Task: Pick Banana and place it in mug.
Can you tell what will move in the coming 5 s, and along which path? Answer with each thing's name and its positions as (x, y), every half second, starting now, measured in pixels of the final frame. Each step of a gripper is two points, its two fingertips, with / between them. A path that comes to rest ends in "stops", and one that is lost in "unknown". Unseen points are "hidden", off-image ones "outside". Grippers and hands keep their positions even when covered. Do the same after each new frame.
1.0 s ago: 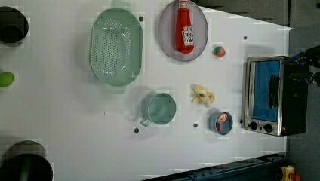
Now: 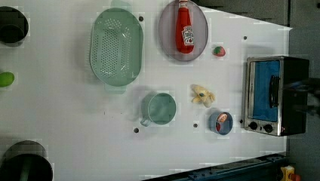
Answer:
yellow peeled toy banana: (203, 95) (203, 95) (203, 96) (202, 96) (204, 96) (221, 94) (249, 96) (248, 101) (213, 101) (178, 101) (162, 103)
black robot gripper: (283, 87)/(287, 107) (226, 101)/(242, 111) (211, 97)/(215, 98) (201, 101)/(205, 101) (202, 100)/(205, 100) (220, 99)/(223, 99) (247, 101)/(250, 103) (247, 107)/(250, 108) (212, 106)/(215, 107) (176, 105)/(179, 106) (159, 107)/(164, 106)

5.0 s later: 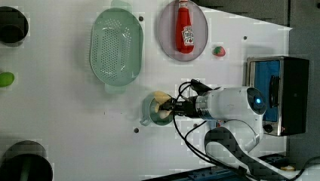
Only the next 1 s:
black robot gripper: (159, 107)/(165, 106) (191, 104)/(201, 108) (224, 101)/(238, 110)

